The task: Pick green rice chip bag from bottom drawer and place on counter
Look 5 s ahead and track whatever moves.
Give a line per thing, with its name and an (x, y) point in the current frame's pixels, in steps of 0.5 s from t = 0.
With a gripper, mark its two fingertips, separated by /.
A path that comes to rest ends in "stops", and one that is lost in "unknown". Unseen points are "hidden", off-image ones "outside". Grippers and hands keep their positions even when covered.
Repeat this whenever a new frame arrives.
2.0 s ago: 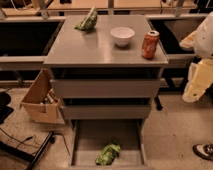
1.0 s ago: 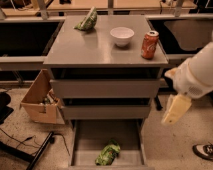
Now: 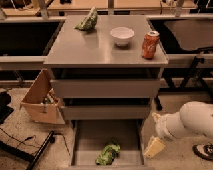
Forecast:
robot gripper: (152, 114)/(146, 156) (151, 111)/(142, 152) (147, 112)/(138, 152) (138, 116)/(130, 151) (134, 116)/(126, 147) (131, 118)/(122, 146) (128, 120)/(120, 148) (119, 129)/(115, 155) (114, 136)/(113, 158) (111, 142)/(112, 156) (110, 144)/(110, 153)

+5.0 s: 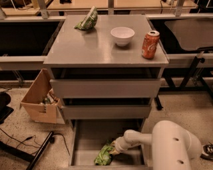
green rice chip bag: (106, 154) (107, 148) (112, 138) (114, 126) (116, 114) (115, 98) (114, 91) (108, 68) (101, 45) (93, 41) (85, 37)
robot gripper: (110, 144)/(110, 153) (112, 138)/(112, 145) (116, 127)/(117, 134) (119, 112)/(120, 120) (121, 98)/(123, 107) (121, 83)/(122, 92) (120, 74)/(121, 84) (114, 51)/(115, 61) (108, 29)/(109, 39) (100, 26)/(100, 35) (92, 23)/(92, 31)

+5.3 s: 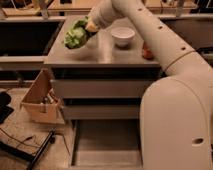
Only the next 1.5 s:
green rice chip bag: (79, 34) (80, 36) (80, 43) (79, 49)
robot gripper: (87, 22)/(86, 29) (86, 22)/(85, 30) (86, 20)/(84, 36) (87, 17)/(84, 42)

